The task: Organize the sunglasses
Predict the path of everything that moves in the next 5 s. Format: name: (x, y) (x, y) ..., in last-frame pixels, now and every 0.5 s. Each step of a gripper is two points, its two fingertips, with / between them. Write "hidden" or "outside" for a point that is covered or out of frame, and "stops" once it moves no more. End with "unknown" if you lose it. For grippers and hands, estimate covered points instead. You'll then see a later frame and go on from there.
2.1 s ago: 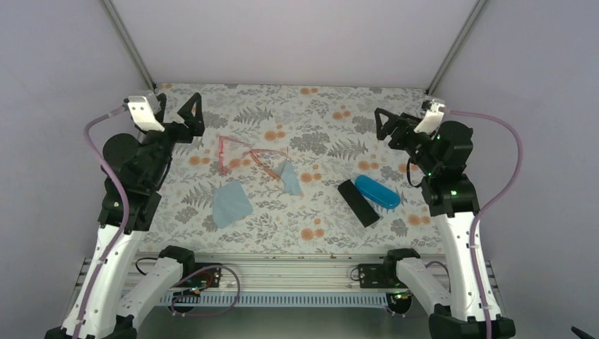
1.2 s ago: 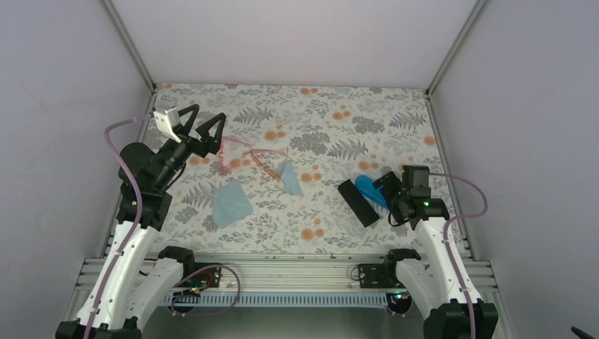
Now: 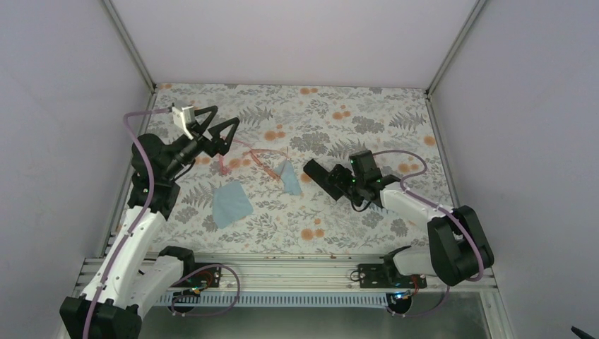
black glasses case: (324, 180) (324, 180) (324, 180) (322, 177) (313, 163) (294, 134) (284, 135) (283, 136) (285, 136) (291, 136) (296, 132)
robot's left gripper: (216, 108)/(237, 119) (223, 112)/(242, 122) (231, 116)/(249, 125) (229, 115)/(248, 125) (228, 116)/(247, 125) (264, 134)/(271, 139) (282, 140)/(282, 144) (285, 139)/(284, 142) (286, 140)/(285, 143) (286, 141)/(286, 144) (290, 137)/(292, 137)
robot's right gripper: (326, 177)/(346, 193) (322, 175)/(346, 181) (312, 192)/(337, 191) (314, 195)/(334, 193) (312, 189)/(327, 188) (289, 152)/(298, 150) (282, 157)/(286, 152) (282, 157)/(285, 153) (287, 151)/(295, 146) (300, 146)/(308, 144) (307, 141)/(308, 140)

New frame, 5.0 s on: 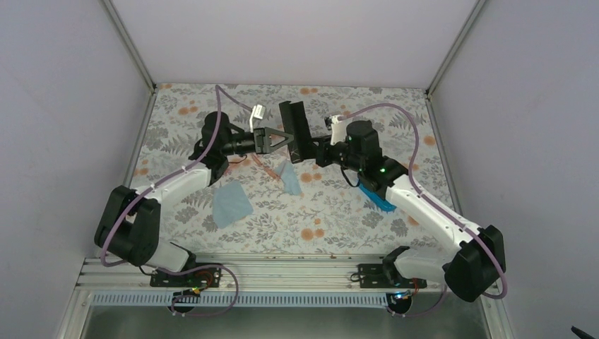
black glasses case: (297, 132) (311, 134) (319, 151) (327, 157) (329, 158) (329, 158) (330, 157) stops
robot's left gripper: (290, 137)/(292, 137) (274, 139)/(288, 137) (267, 139)/(283, 137) (266, 141)/(282, 139) (261, 141)/(278, 139) (259, 141)/(277, 139) (261, 144)/(277, 141) stops
robot's right gripper: (308, 141)/(308, 140) (327, 141)/(328, 141) (332, 157)/(333, 157) (338, 161)/(341, 161) (335, 157)/(354, 158) (294, 162)/(310, 162) (304, 174)/(320, 175) (324, 172)/(345, 175) (309, 176)/(326, 175) (287, 186)/(297, 183) (285, 181)/(295, 177)

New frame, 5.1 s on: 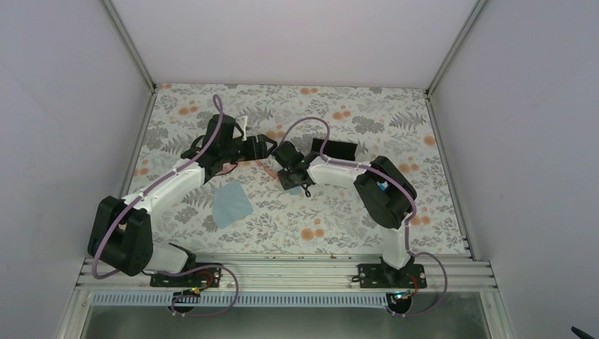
smaller light blue cleaning cloth: (291, 179) (291, 179) (292, 179) (293, 179) (293, 179) (293, 179) (295, 180) (300, 184) (307, 188) stops
robot's left gripper: (259, 147)/(276, 144) (259, 147)/(276, 144) (259, 147)/(276, 144) (259, 147)/(276, 144) (259, 147)/(276, 144) (259, 147)/(276, 144) (257, 147)/(274, 144) (256, 163)/(272, 160) (274, 179)/(288, 177) (299, 180)/(307, 180) (299, 198)/(307, 198)
robot's right gripper: (286, 180)/(295, 176) (290, 178)/(297, 176) (290, 177)/(299, 174) (289, 176)/(298, 173) (286, 177)/(293, 175) (288, 176)/(292, 175) (291, 178)/(292, 177) (298, 192)/(298, 192) (328, 189)/(328, 189) (325, 184)/(333, 184) (316, 199)/(322, 199)

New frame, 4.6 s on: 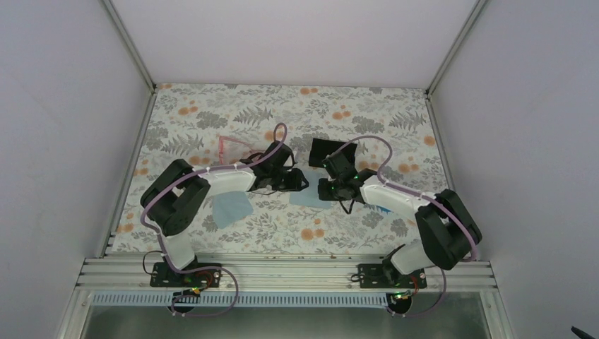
smaller light blue cleaning cloth: (311, 189) (312, 189) (312, 206) stops
robot's left gripper: (301, 185)/(308, 185) (298, 199)/(306, 199) (293, 219)/(301, 220) (294, 210)/(301, 211) (296, 200)/(301, 200) (294, 201)/(299, 201) (293, 198)/(301, 198) (292, 190)/(302, 190) (293, 191)/(301, 192) (297, 192)/(301, 192) (298, 191)/(299, 192)
robot's right gripper: (320, 191)/(326, 192) (316, 200)/(322, 201) (316, 219)/(322, 219) (320, 201)/(323, 201) (317, 200)/(320, 200) (334, 196)/(339, 197) (332, 184)/(341, 185) (332, 195)/(342, 196) (332, 199)/(338, 200) (331, 198)/(335, 198) (330, 195)/(331, 195)

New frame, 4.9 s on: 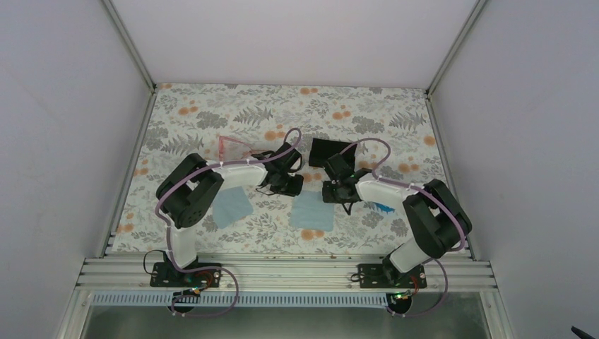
robot's left gripper: (299, 192)/(299, 192) (291, 184)/(291, 184) (287, 191)/(288, 191) (287, 194)/(287, 194) (286, 199)/(287, 199) (286, 202)/(287, 202) (287, 204)/(287, 204) (284, 205)/(289, 206) (280, 205)/(287, 206) (290, 201)/(291, 201) (289, 201)/(290, 202)
robot's right gripper: (330, 196)/(331, 196) (324, 187)/(325, 187) (324, 196)/(325, 196) (323, 196)/(324, 196) (323, 201)/(324, 201) (322, 205)/(323, 205) (322, 207)/(323, 207) (317, 210)/(320, 210) (312, 213)/(319, 212) (307, 205)/(309, 205) (307, 204)/(309, 205)

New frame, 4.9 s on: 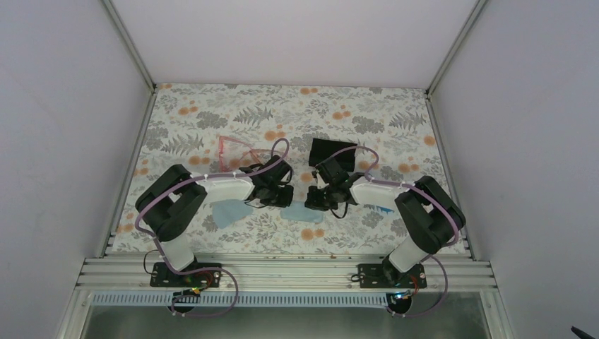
smaller light blue cleaning cloth: (302, 212) (302, 211) (302, 211) (302, 211) (302, 211) (304, 209) (310, 197) (325, 170) (331, 156) stops
robot's left gripper: (289, 202)/(290, 202) (288, 201)/(290, 202) (282, 199)/(289, 200) (278, 203)/(285, 203) (281, 208)/(287, 208) (285, 209)/(285, 209) (295, 192)/(295, 192) (313, 167)/(313, 167) (320, 148)/(321, 148) (318, 153)/(319, 153) (315, 153)/(317, 153)
robot's right gripper: (307, 204)/(309, 205) (333, 203)/(339, 204) (322, 204)/(334, 204) (320, 210)/(329, 210) (319, 211)/(323, 211) (320, 211)/(321, 211) (324, 196)/(324, 196) (342, 165)/(343, 166) (348, 151)/(349, 151) stops

